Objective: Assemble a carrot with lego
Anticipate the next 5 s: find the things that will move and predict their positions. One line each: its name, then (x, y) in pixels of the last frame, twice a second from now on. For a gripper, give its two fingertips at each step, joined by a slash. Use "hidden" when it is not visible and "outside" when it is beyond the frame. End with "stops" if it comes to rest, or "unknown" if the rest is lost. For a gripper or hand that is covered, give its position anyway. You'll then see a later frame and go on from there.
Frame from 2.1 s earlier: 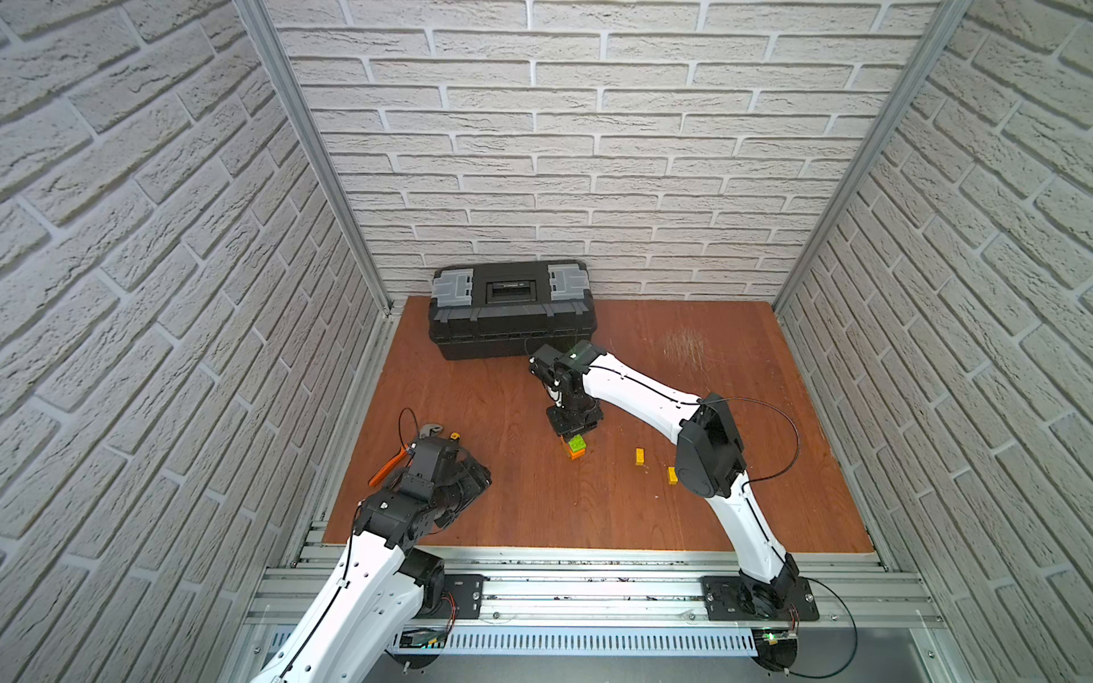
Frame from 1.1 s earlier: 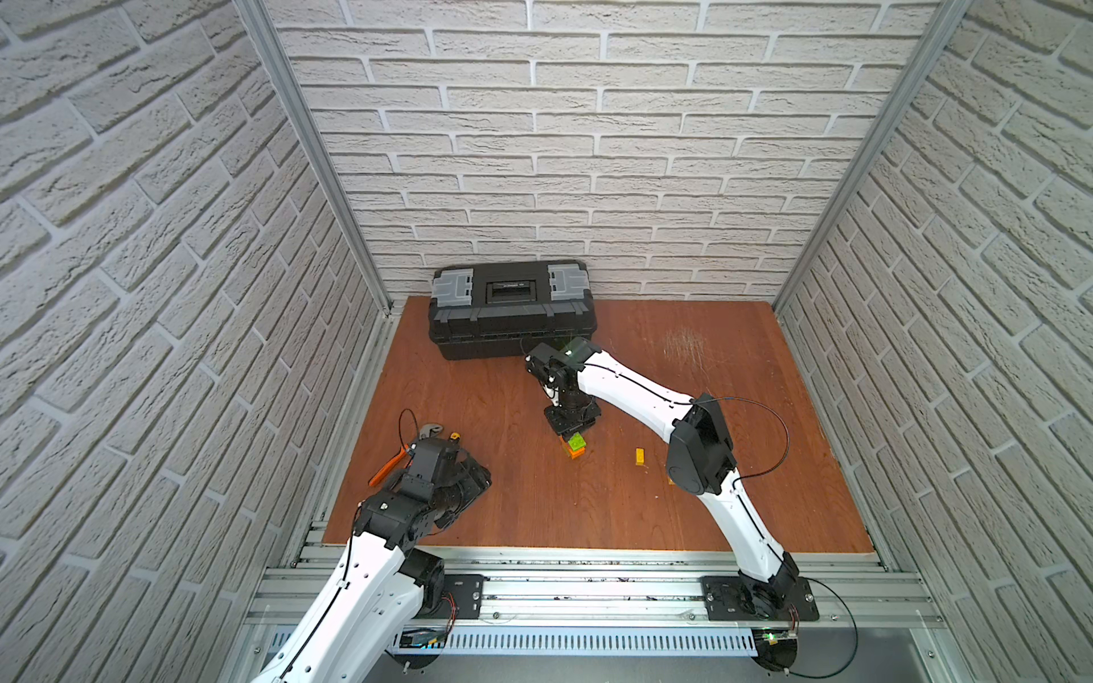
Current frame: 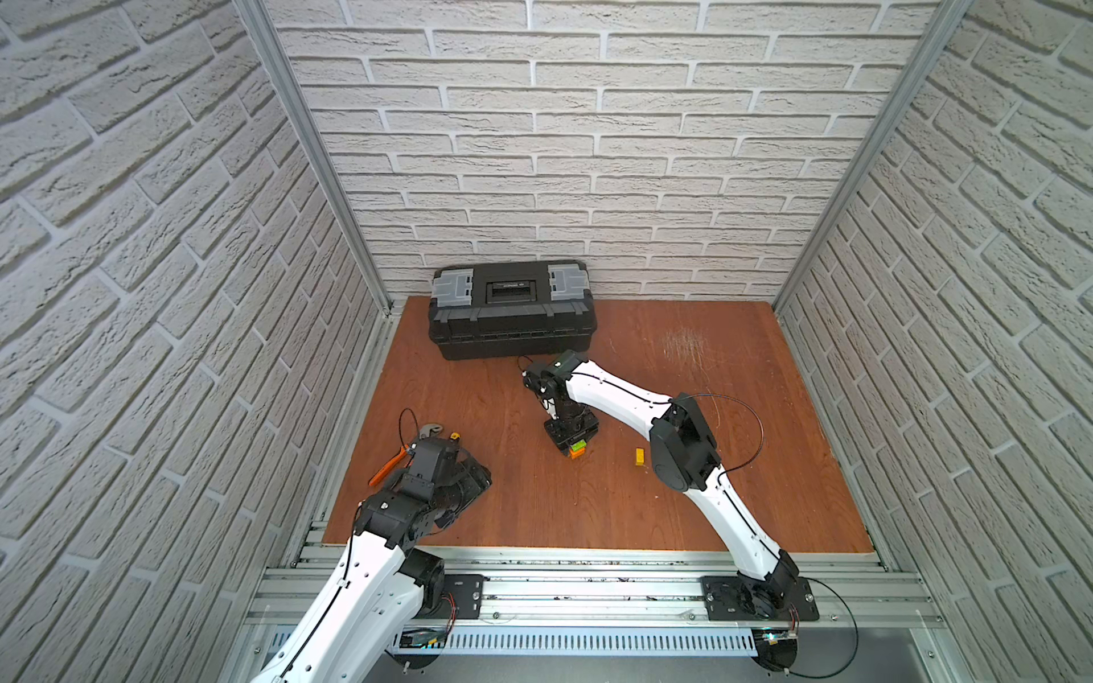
robot's right gripper: (566, 453)/(583, 443) (561, 443)/(585, 431) (574, 434)/(591, 425) (568, 430)/(572, 428) (568, 434)/(572, 433) (567, 435)/(571, 434) (571, 430)/(575, 428) (571, 423)/(576, 422) (566, 421)/(582, 416) (563, 422)/(587, 411) (562, 433)/(583, 420)

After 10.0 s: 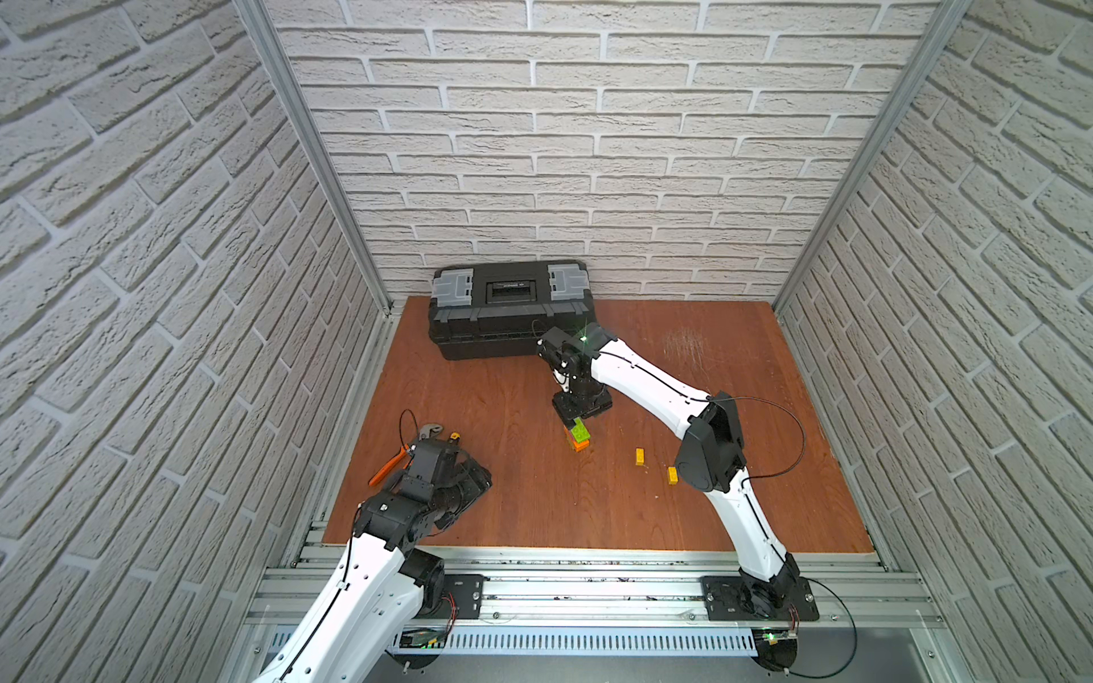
lime green lego brick: (579, 430) (579, 430) (579, 430) (575, 438) (569, 451) stops
robot's left gripper: (462, 500)/(488, 475) (462, 501)/(489, 475) (462, 502)/(489, 476) (462, 501)/(489, 475) (462, 501)/(489, 475) (479, 485)/(507, 460) (547, 434)/(576, 416) (545, 456)/(574, 440) (547, 458)/(576, 442) (551, 462)/(578, 447) (556, 460)/(575, 449)
robot's right gripper: (570, 425)/(594, 414) (579, 413)/(584, 411) (575, 422)/(578, 421) (575, 434)/(577, 433) (567, 432)/(583, 424) (581, 432)/(604, 421) (617, 429)/(639, 420) (626, 423)/(650, 415) stops

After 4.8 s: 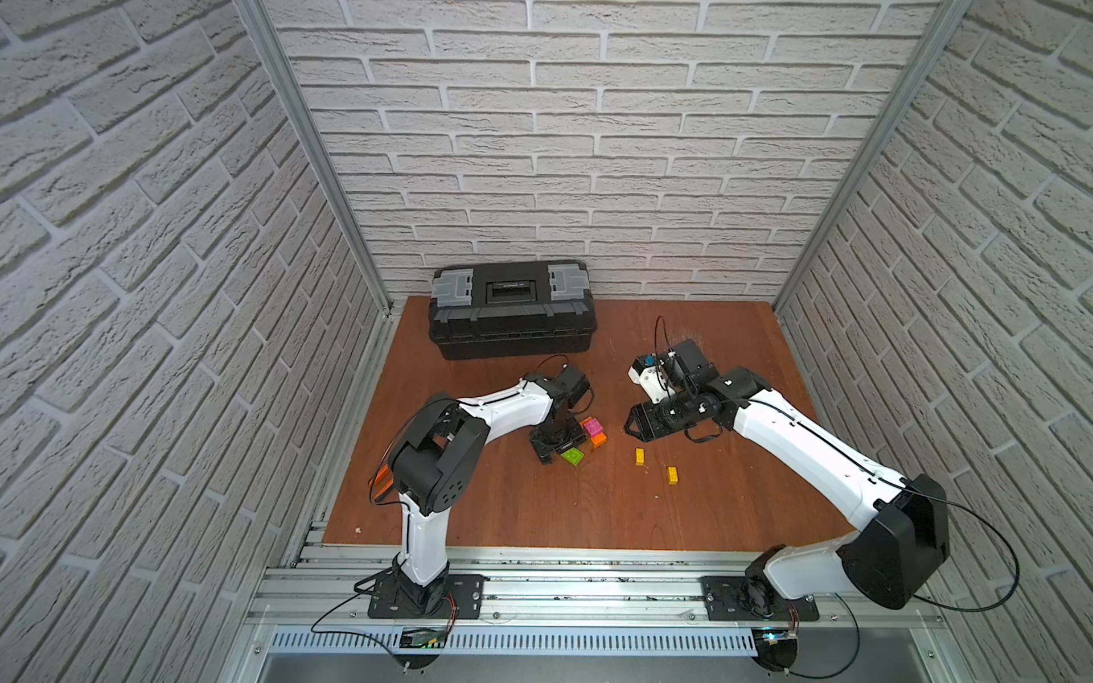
lime green lego brick: (569, 451) (564, 456) (562, 447) (560, 409) (561, 385) (569, 382) (574, 389) (574, 389) (582, 382) (594, 415) hidden
robot's left gripper: (553, 461)/(577, 447) (558, 460)/(571, 452) (557, 446)/(569, 438) (571, 403)/(579, 400) (554, 381)/(556, 381) (569, 383)/(568, 383) (575, 388)/(574, 389) (574, 390)/(575, 391) (545, 390)/(560, 384) (514, 419)/(540, 406) (513, 427)/(539, 411)
robot's right gripper: (627, 429)/(647, 422) (628, 428)/(649, 422) (639, 423)/(663, 417) (608, 395)/(630, 399) (598, 407)/(602, 403) (578, 399)/(579, 398) (575, 400)/(575, 398) (575, 401)/(575, 400) (580, 394)/(589, 393) (600, 424)/(610, 419) (595, 430)/(605, 423)

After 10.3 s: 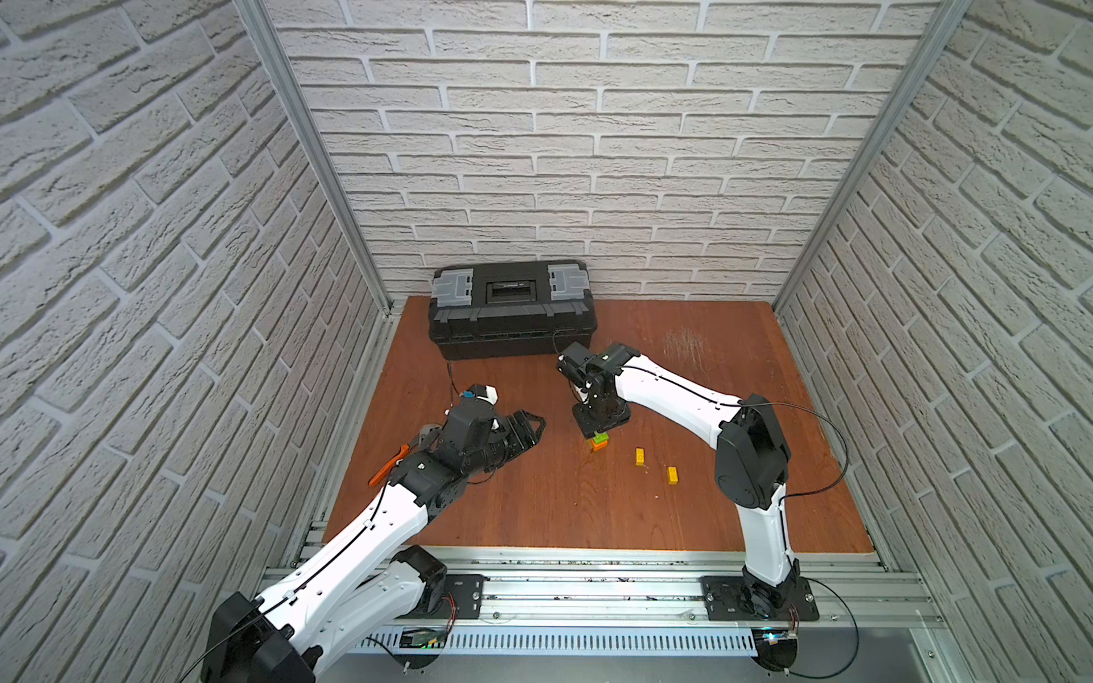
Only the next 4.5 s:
robot's left gripper: (520, 438)/(544, 422) (517, 438)/(541, 422) (515, 440)/(540, 423) (515, 440)/(539, 423) (515, 441)/(540, 425) (515, 441)/(540, 425) (516, 441)/(541, 425) (515, 443)/(540, 427) (514, 443)/(541, 426) (502, 412)/(529, 398)
robot's right gripper: (588, 434)/(609, 425) (595, 419)/(596, 419) (593, 422)/(593, 422) (598, 424)/(598, 423) (599, 424)/(600, 423) (599, 424)/(599, 424) (597, 424)/(597, 424) (597, 425)/(597, 425) (593, 425)/(603, 421) (617, 410)/(640, 405)

